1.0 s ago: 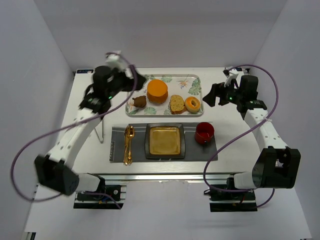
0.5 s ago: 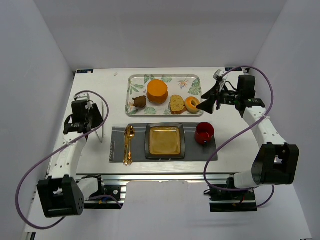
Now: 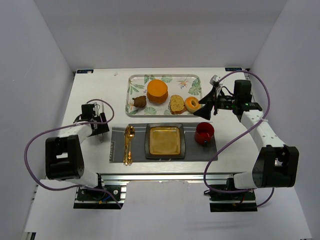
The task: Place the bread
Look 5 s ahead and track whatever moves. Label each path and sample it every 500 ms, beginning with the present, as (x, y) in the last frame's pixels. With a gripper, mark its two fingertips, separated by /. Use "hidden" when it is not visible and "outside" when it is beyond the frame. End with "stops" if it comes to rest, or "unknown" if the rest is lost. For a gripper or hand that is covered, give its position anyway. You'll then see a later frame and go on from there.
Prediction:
metal tongs: (98, 121) (98, 121) (112, 100) (125, 105) (127, 109) (128, 111) (130, 110) (141, 138) (149, 145) (141, 131) (134, 111)
brown chocolate croissant: (139, 101) (139, 101) (139, 101) (139, 101) (139, 101) (141, 101) (144, 96) (163, 124) (172, 135) stops
robot's left gripper: (94, 133)/(106, 130) (99, 125)/(100, 124) (113, 107)/(116, 106) (120, 112)/(126, 109) (124, 117)/(130, 114) (127, 118)/(129, 116) (127, 117)/(128, 116) (138, 146)/(139, 145) (144, 148)/(148, 148) (138, 140)/(145, 139) (133, 113)/(138, 109)

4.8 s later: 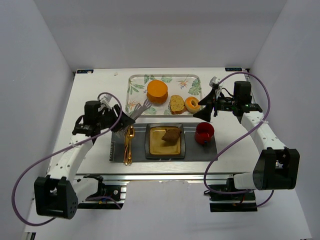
metal tongs: (133, 117) (136, 102) (137, 97) (135, 107) (134, 123) (133, 136) (130, 140) (118, 131) (106, 122) (99, 121) (97, 128)
round orange bread: (157, 92) (157, 92) (156, 91) (156, 99) (157, 114) (157, 125) (155, 127) stops
robot's left gripper: (129, 125)/(135, 121) (135, 104)/(140, 99) (140, 104)/(142, 102) (130, 100)/(131, 98) (132, 130)/(133, 128) (132, 143)/(133, 140) (130, 150)/(133, 145) (124, 140)/(128, 135) (114, 124)/(116, 123) (97, 127)/(100, 126) (89, 131)/(102, 129)

